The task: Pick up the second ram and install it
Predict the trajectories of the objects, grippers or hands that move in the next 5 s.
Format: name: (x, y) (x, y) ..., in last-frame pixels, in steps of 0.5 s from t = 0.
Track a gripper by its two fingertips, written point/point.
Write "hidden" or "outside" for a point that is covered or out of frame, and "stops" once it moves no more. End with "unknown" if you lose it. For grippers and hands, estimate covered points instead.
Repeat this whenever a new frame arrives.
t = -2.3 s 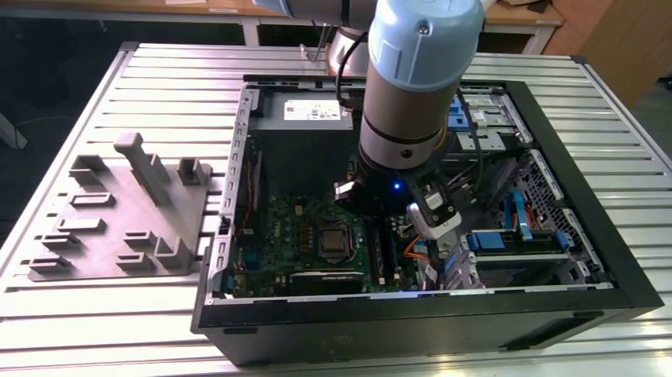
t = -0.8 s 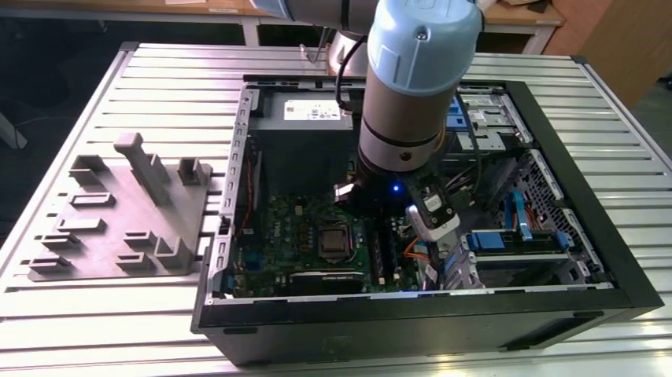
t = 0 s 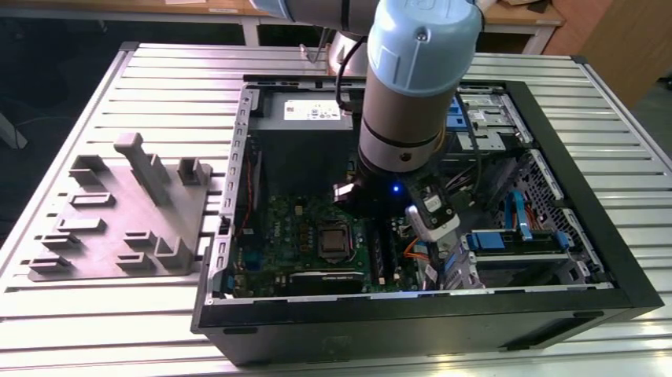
gripper: (381, 228)/(375, 228) (382, 224)/(376, 224) (383, 220)/(377, 220) (383, 220)/(378, 220) (381, 220)/(380, 220) (381, 220)/(380, 220) (381, 220)/(380, 220) (380, 219)/(380, 219) (380, 214)/(379, 214) (379, 208)/(379, 208) (379, 208)/(378, 208)

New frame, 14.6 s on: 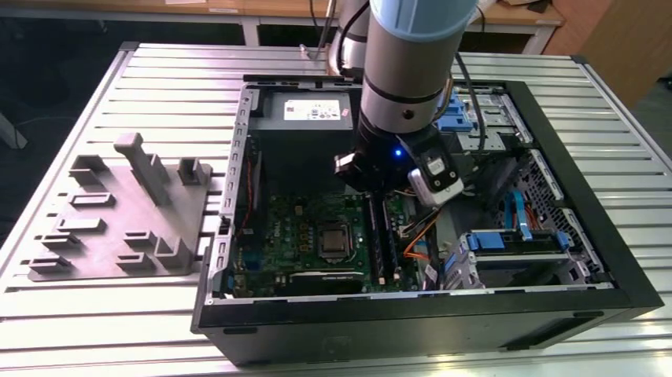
gripper: (379, 204)/(379, 204) (381, 214)/(380, 214) (382, 223)/(382, 223) (384, 233)/(384, 233) (385, 241)/(385, 241) (386, 245)/(385, 245) (386, 249)/(386, 249) stops

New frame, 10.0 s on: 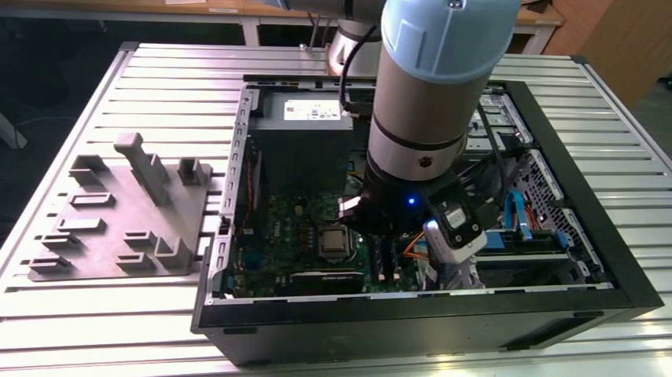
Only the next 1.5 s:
gripper: (387, 247)/(387, 247) (387, 247)/(387, 247) (385, 235)/(385, 235) (383, 224)/(383, 224)

